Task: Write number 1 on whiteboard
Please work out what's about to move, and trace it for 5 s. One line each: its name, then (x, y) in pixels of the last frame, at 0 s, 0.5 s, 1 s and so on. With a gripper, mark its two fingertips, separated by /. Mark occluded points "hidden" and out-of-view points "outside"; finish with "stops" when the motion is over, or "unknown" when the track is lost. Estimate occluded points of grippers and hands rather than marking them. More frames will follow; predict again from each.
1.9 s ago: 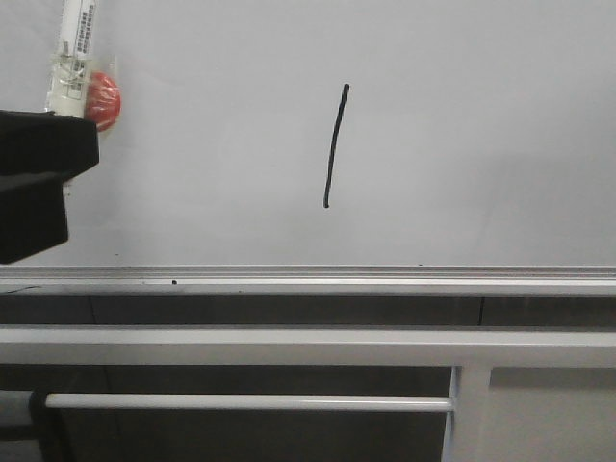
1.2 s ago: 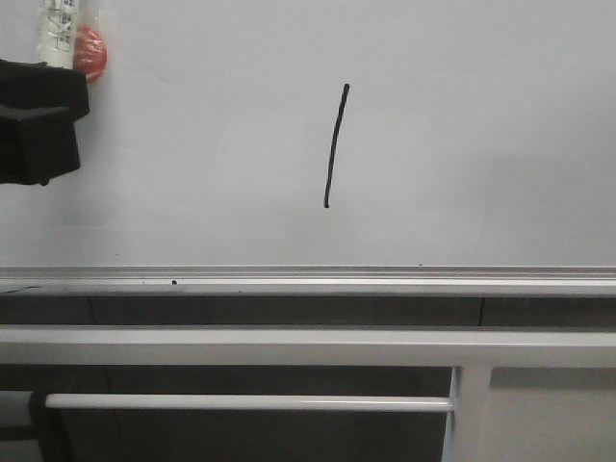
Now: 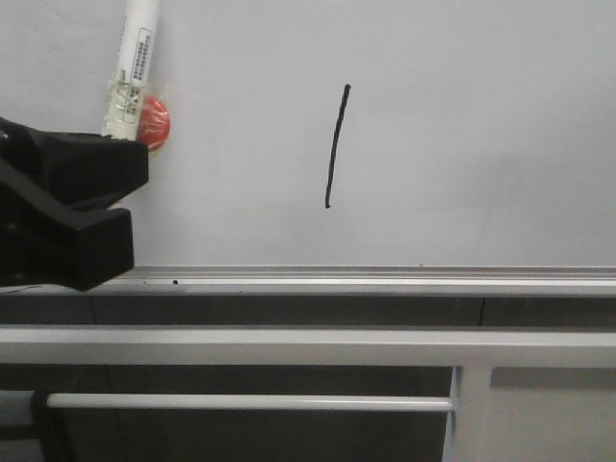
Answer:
white marker with taped red magnet: (126, 109) (128, 141) (127, 117) (119, 118) stops
black gripper: (141, 165)/(124, 240) (141, 192)/(134, 271) (146, 170)/(148, 230) (141, 170)/(144, 227) (141, 170)/(142, 223) (143, 171)/(144, 224) (145, 172)/(146, 226) (151, 167)/(145, 218) (166, 166)/(146, 217) (167, 173)/(139, 231) (140, 182)/(87, 248)

